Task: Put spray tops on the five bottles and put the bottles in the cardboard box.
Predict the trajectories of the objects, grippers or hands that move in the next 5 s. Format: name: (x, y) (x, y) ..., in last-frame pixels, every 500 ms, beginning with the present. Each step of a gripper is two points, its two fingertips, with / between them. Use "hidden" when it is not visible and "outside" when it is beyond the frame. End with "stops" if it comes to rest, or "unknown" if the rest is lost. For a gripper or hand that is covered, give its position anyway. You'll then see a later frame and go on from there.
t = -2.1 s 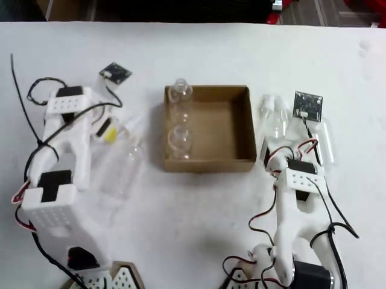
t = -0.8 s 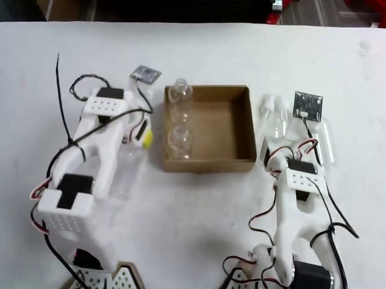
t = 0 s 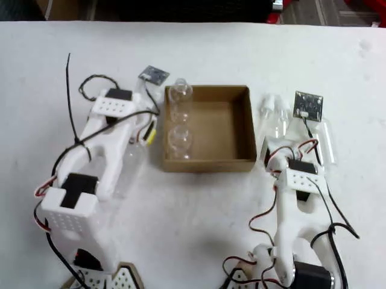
clear plastic bottle: (124, 170) (124, 170) (122, 168) (117, 162) (111, 154) (183, 141) (212, 127) (234, 117) (230, 118) (220, 122) (210, 126)
left gripper: (136, 141)/(148, 144) (135, 141)/(153, 148) (133, 139)/(145, 142) (130, 127)/(142, 130) (126, 112)/(139, 116) (155, 102)/(171, 109) (209, 90)/(225, 97) (224, 80)/(232, 83) (188, 87)/(192, 89) (133, 104)/(136, 105) (77, 120)/(81, 121)
right gripper: (277, 143)/(288, 145) (277, 143)/(288, 145) (277, 143)/(288, 145) (277, 143)/(288, 145) (277, 143)/(288, 145) (277, 143)/(288, 145) (290, 141)/(301, 144) (301, 139)/(312, 143) (302, 138)/(312, 143) (299, 139)/(310, 143) (297, 140)/(308, 144)

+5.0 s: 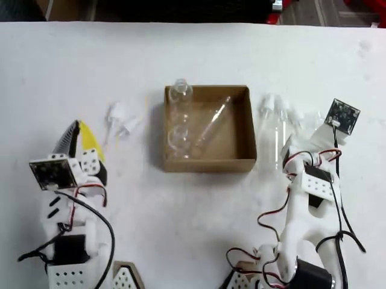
clear plastic bottle: (210, 126) (215, 127) (219, 127) (218, 124) (219, 124) (221, 125) (219, 127) (216, 128) (214, 131) (218, 125) (227, 101)
left gripper: (77, 120)/(81, 121) (80, 123)/(83, 124) (82, 126)/(86, 127) (83, 128)/(87, 128) stops
right gripper: (297, 140)/(308, 144) (277, 123)/(288, 126) (257, 106)/(268, 107) (234, 99)/(247, 101) (231, 102)/(245, 105) (231, 103)/(244, 107) (228, 105)/(241, 108) (224, 106)/(238, 109) (221, 108)/(234, 111) (221, 101)/(232, 103) (227, 77)/(239, 79)

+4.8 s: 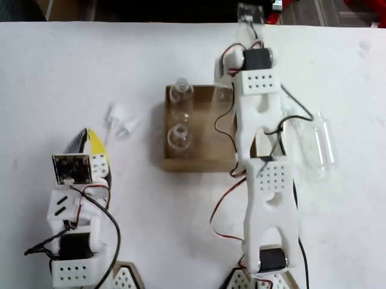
clear plastic bottle: (222, 111) (232, 93) (236, 108) (234, 115) (220, 94) (215, 88) (218, 98) (215, 112) (212, 116) (214, 118) (214, 120)
right gripper: (223, 88)/(233, 90) (233, 67)/(244, 68) (235, 71)/(248, 71) (234, 70)/(247, 69) (222, 47)/(236, 46) (219, 50)/(231, 48) (214, 69)/(226, 66) (205, 89)/(217, 85) (203, 93)/(214, 89) (205, 93)/(224, 86) (216, 91)/(229, 85)

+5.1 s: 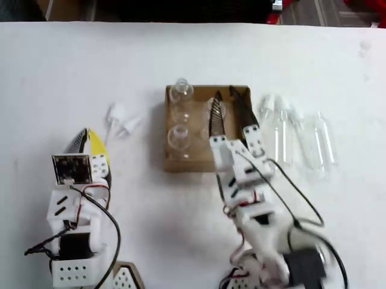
left gripper: (86, 128)/(90, 128) (86, 128)/(90, 128) (72, 120)/(76, 121) outside outside outside outside outside outside outside (0, 223)/(34, 226)
right gripper: (218, 90)/(230, 85) (259, 96)/(269, 94) (253, 111)/(262, 109) (253, 118)/(260, 117) (255, 121)/(263, 120) (258, 124)/(266, 123) (259, 126)/(266, 125) stops

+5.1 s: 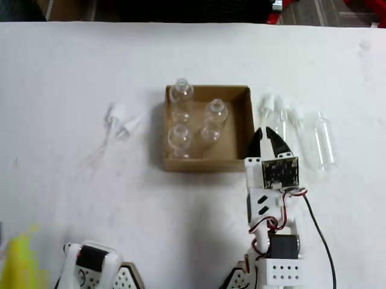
left gripper: (0, 223)/(34, 226) (34, 178)/(62, 179) (68, 132)/(90, 132) (81, 125)/(102, 124) (88, 126)/(109, 125) (94, 127)/(115, 127) stops
right gripper: (260, 127)/(267, 126) (259, 130)/(266, 129) (258, 132)/(265, 132) (260, 131)/(267, 130) (262, 129)/(269, 128) (270, 121)/(278, 120) (297, 99)/(306, 100) (287, 105)/(300, 107) (276, 110)/(289, 111) (274, 111)/(287, 112) (274, 111)/(286, 111)

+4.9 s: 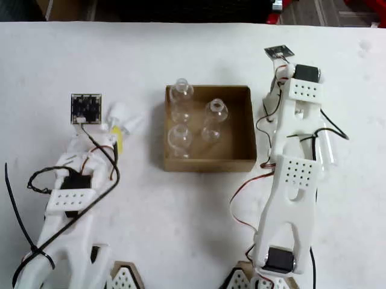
clear plastic bottle: hidden hidden (282, 129) (283, 129) (282, 129) (283, 123) (298, 102) (291, 112) (258, 103) (244, 95) (240, 92)
right gripper: (273, 112)/(285, 112) (280, 104)/(293, 104) (281, 100)/(295, 100) (269, 104)/(284, 103) (268, 105)/(279, 103) (273, 99)/(284, 97) (293, 76)/(305, 76) (289, 78)/(301, 78) (256, 65)/(270, 65) (240, 62)/(253, 60) (235, 62)/(248, 60)

